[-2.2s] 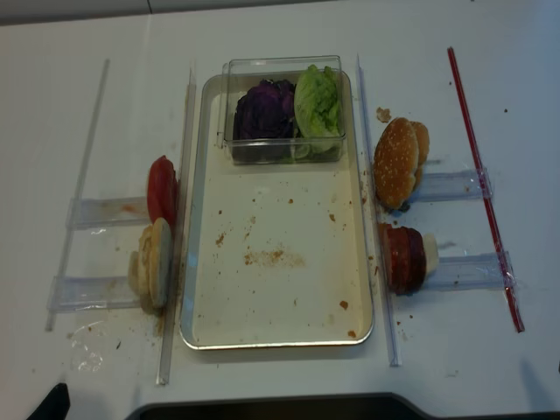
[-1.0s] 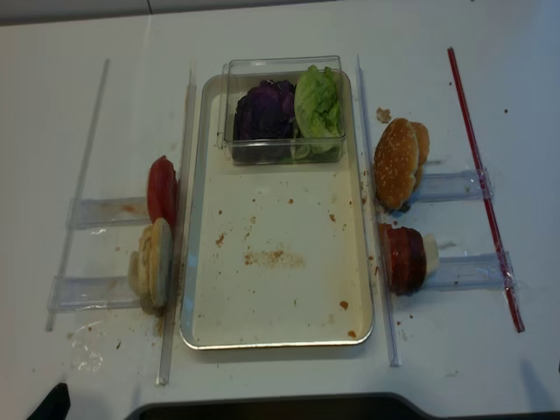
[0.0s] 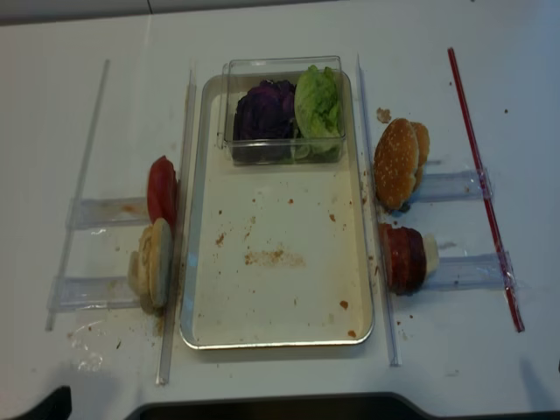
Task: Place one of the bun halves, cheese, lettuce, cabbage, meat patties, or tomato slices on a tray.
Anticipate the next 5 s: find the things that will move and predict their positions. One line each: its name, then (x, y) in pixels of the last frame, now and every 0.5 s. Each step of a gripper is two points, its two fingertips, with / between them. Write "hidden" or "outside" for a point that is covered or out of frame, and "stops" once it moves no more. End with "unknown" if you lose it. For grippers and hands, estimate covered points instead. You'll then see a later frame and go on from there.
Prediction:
left gripper: (67, 388)/(13, 416) (72, 314)/(62, 331) (95, 272)/(91, 292) (127, 259)/(113, 273) (168, 263)/(134, 264) (188, 265)/(146, 262) (188, 263)/(150, 261) (180, 261)/(149, 261) (173, 259)/(149, 261) (169, 256)/(149, 258) (169, 252)/(149, 251)

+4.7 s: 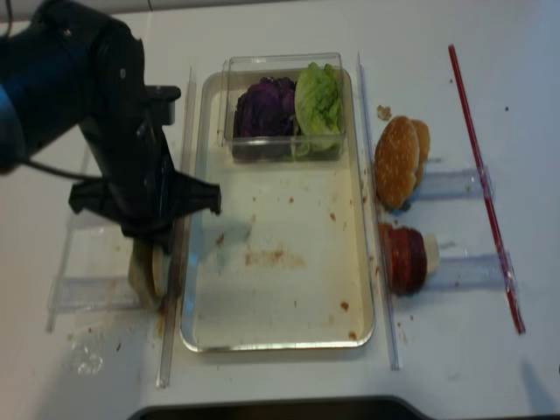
pale bun half: (161, 255) (161, 252) (162, 248) (176, 229) (220, 229) (251, 226) (271, 239) (281, 247) (278, 245) (271, 250) (267, 253)
left gripper: (169, 254)/(150, 254) (168, 251)/(149, 249) (167, 247)/(149, 245) (180, 230)/(161, 228) (221, 232)/(201, 229) (250, 231)/(230, 226) (269, 242)/(250, 237) (279, 248)/(260, 243) (278, 245)/(255, 240) (277, 250)/(240, 245) (268, 234)/(232, 235)

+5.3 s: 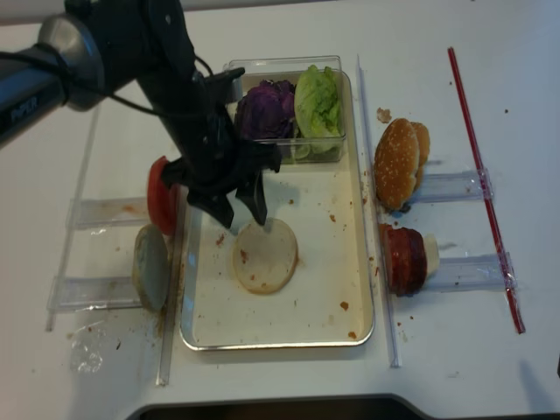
left gripper: (262, 224)/(228, 228) (247, 189)/(212, 191) (206, 157)/(167, 157) (148, 158)/(107, 159) (101, 220)/(66, 226) (79, 285)/(49, 291) (64, 323)/(30, 323) (48, 362)/(10, 356) (43, 382)/(0, 375) (43, 382)/(3, 374) (38, 379)/(1, 372)

